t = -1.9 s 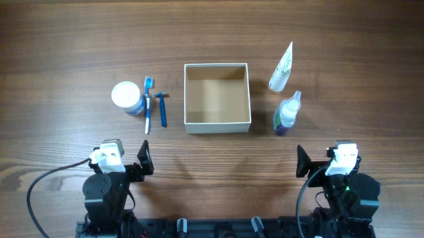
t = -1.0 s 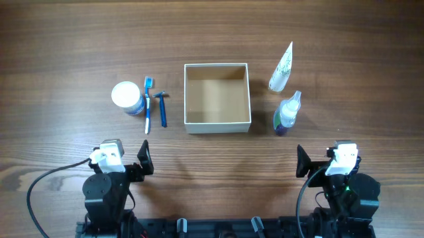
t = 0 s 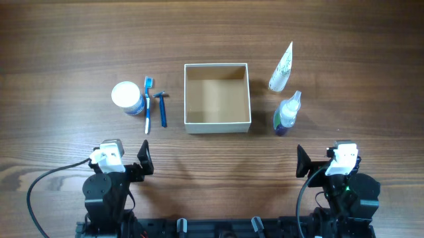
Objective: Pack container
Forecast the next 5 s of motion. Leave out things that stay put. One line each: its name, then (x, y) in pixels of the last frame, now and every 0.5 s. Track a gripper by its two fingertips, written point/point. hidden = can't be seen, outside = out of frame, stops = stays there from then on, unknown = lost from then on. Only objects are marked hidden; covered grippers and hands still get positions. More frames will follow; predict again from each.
robot's right gripper: (300, 146)/(335, 145) (300, 146)/(335, 145) (300, 146)/(335, 145) (300, 146)/(335, 145) (300, 145)/(335, 144) (304, 126)/(341, 119) (300, 114)/(329, 108) (299, 51)/(328, 56) (273, 52)/(306, 57) (280, 57)/(294, 60) (292, 59)/(293, 59)

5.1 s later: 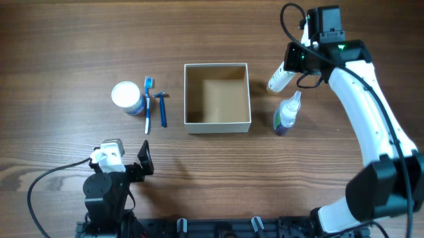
white tube: (286, 71) (272, 50) (230, 72) (235, 72) stops
robot's right gripper: (292, 59)/(293, 59) (280, 47)/(281, 47) (238, 61)/(238, 61) (238, 62)/(239, 61) (233, 60)/(257, 57) (271, 69)/(307, 70) (282, 90)/(316, 100) (279, 97)/(309, 106) (275, 104)/(299, 110) (280, 109)/(296, 112) (292, 96)/(307, 99)

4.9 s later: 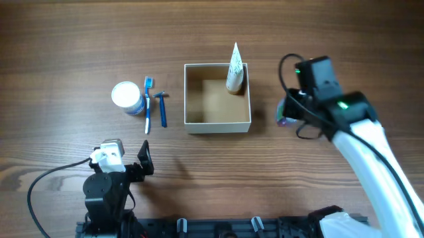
clear pump bottle with purple liquid: (291, 108) (270, 102) (234, 100) (238, 102) stops
robot's left gripper: (113, 144)/(146, 142) (113, 144)/(146, 142) (113, 144)/(146, 142) (113, 144)/(146, 142) (113, 144)/(146, 142) (113, 144)/(146, 142) (114, 136)/(147, 136) (102, 112)/(135, 103) (111, 81)/(141, 69) (113, 93)/(139, 82) (109, 95)/(138, 82)
robot's right gripper: (290, 100)/(304, 103) (268, 95)/(283, 94) (232, 89)/(246, 87) (236, 91)/(249, 90) (234, 86)/(257, 86) (274, 71)/(310, 79) (324, 64)/(351, 87) stops

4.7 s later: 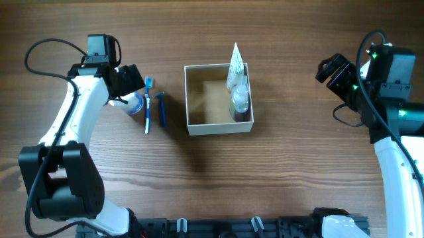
round white jar with blue label: (127, 97) (127, 96) (126, 95) (127, 92) (133, 86) (138, 80) hidden (209, 94) (204, 92) stops
robot's left gripper: (111, 94)/(138, 82) (109, 96)/(138, 83) (102, 92)/(132, 78) (107, 95)/(136, 83) (112, 94)/(133, 85) (137, 71)/(163, 66) (192, 79)/(219, 80) (196, 89)/(220, 89) (187, 85)/(218, 84) (145, 67)/(180, 58) (128, 90)/(156, 81)

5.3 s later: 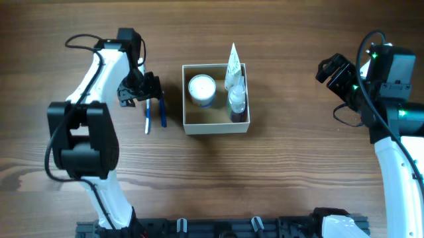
blue and white toothbrush: (148, 105) (148, 105) (148, 105) (145, 105) (143, 107) (197, 87) (207, 91) (217, 95) (221, 96) (213, 92) (206, 95)
robot's left gripper: (137, 105)/(159, 99) (139, 104)/(155, 101) (143, 100)/(150, 99) (145, 101)/(148, 101) (144, 101)/(145, 101) (197, 78)/(197, 78) (211, 77)/(212, 77) (219, 84)/(220, 84) (220, 88)/(221, 88) (215, 83)/(216, 83) (205, 90)/(206, 90)

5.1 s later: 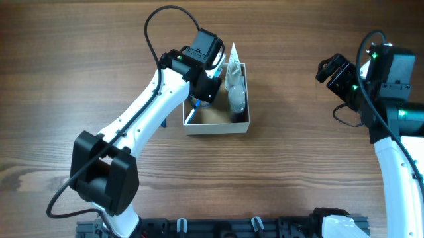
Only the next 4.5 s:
blue and white toothbrush: (204, 96) (207, 98) (211, 100) stops
blue razor: (162, 108) hidden hidden (162, 108) (162, 108) (162, 108) (167, 105) (187, 90) (198, 97) (205, 106)
robot's left gripper: (205, 90)/(206, 90) (209, 93)/(211, 94) (213, 97)/(219, 100) (198, 85)/(213, 90) (146, 97)/(163, 92) (155, 111)/(170, 107) (160, 112)/(161, 111) (183, 78)/(183, 78) (205, 96)/(206, 97) (201, 98)/(206, 103)

